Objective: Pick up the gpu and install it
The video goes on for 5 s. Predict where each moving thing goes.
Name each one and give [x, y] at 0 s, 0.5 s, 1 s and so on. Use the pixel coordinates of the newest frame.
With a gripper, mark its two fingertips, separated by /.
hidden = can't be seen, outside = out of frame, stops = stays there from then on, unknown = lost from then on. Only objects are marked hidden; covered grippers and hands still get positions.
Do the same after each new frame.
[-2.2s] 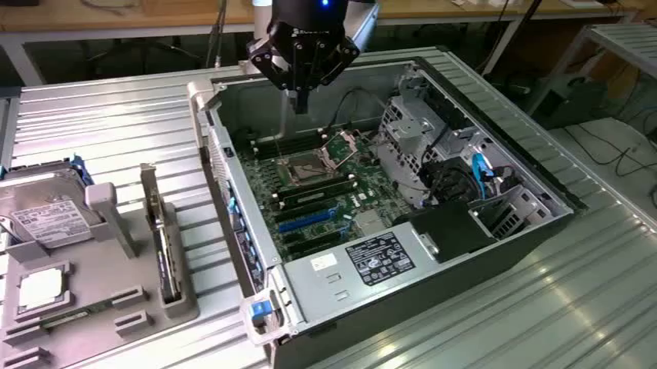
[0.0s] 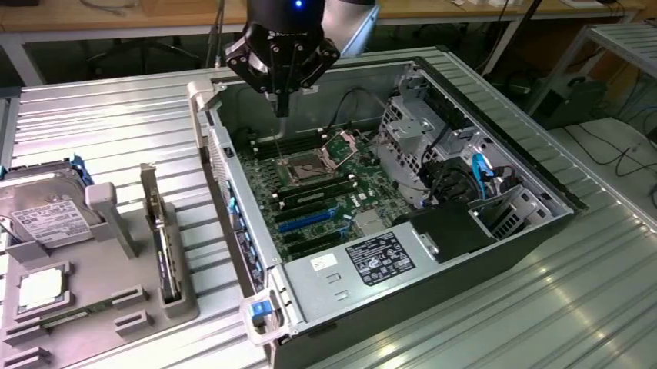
gripper: [282, 112]/[281, 112] [276, 113]/[275, 113] [269, 114]/[268, 115] [263, 116]/[263, 116] [259, 117]/[258, 117] [255, 118]/[254, 118] [250, 119]/[249, 119] [244, 121]/[244, 121] [239, 122]/[239, 122] [234, 124]/[234, 124] [229, 125]/[229, 125]

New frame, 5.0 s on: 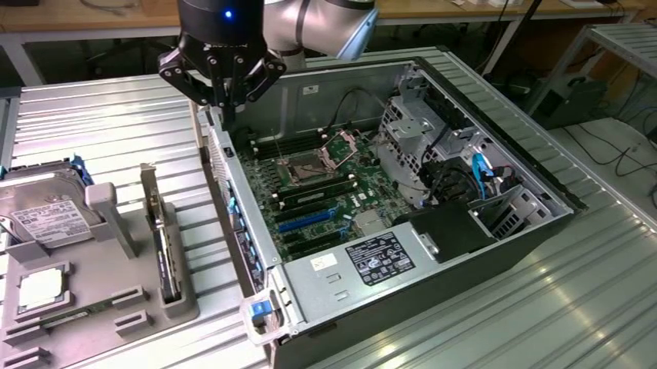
gripper: [229, 125]/[229, 125] [225, 127]/[224, 127] [219, 128]/[218, 128] [212, 130]/[212, 130] [206, 131]/[206, 131] [203, 132]/[203, 132] [199, 133]/[199, 133] [194, 134]/[193, 134] [188, 136]/[188, 136] [183, 137]/[182, 137] [176, 138]/[176, 138]

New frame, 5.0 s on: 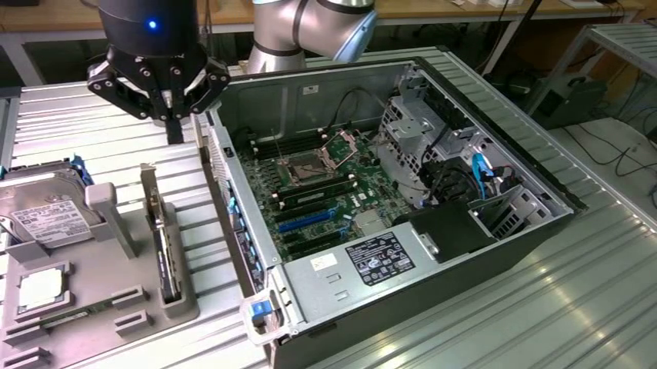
gripper: [176, 138]/[176, 138] [170, 140]/[169, 140] [163, 141]/[163, 141] [157, 143]/[156, 143] [150, 144]/[150, 145] [144, 146]/[143, 146] [137, 148]/[136, 148] [136, 148]/[136, 148] [136, 148]/[136, 148] [136, 148]/[135, 148] [148, 146]/[124, 150]

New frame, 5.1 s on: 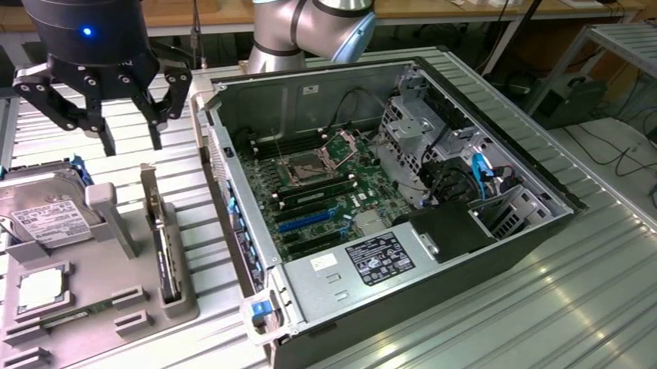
gripper: [151, 145]/[120, 150] [162, 142]/[106, 149] [162, 142]/[106, 149] [163, 144]/[107, 152] [166, 146]/[110, 156] [166, 150]/[110, 160] [167, 161]/[109, 172] [168, 170]/[110, 182] [170, 179]/[111, 193] [172, 186]/[112, 200] [173, 191]/[114, 205]

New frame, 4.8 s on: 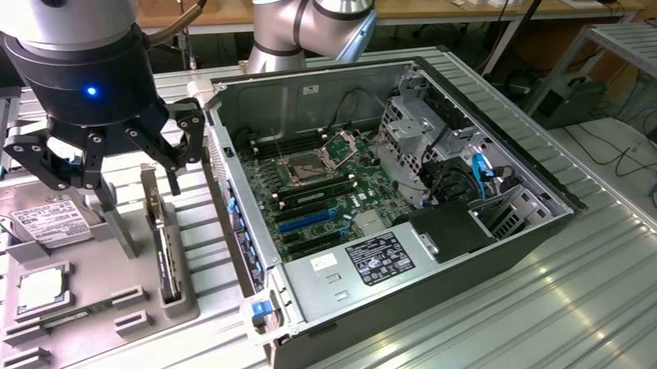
gripper: [173, 190]/[113, 204] [174, 192]/[115, 206] [175, 193]/[117, 207] [174, 192]/[118, 205] [174, 189]/[118, 203] [173, 191]/[118, 204] [171, 193]/[116, 207] [171, 196]/[118, 210] [172, 199]/[119, 214] stops

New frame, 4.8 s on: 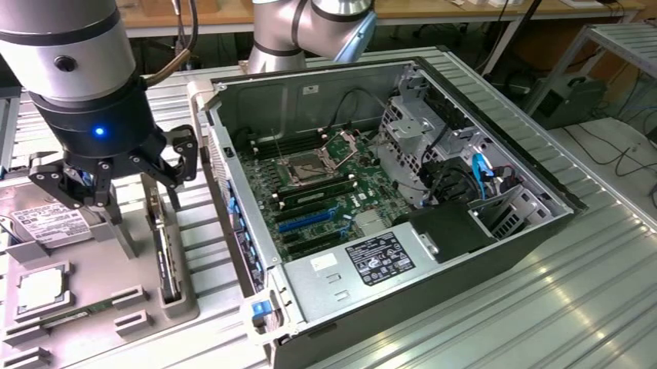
gripper: [174, 203]/[121, 217] [175, 205]/[123, 219] [176, 208]/[125, 222] [177, 210]/[126, 224] [178, 215]/[128, 229] [181, 217]/[132, 231] [183, 218]/[135, 233] [182, 223]/[134, 237] [182, 228]/[134, 243] [182, 232]/[135, 246] [183, 236]/[136, 250]

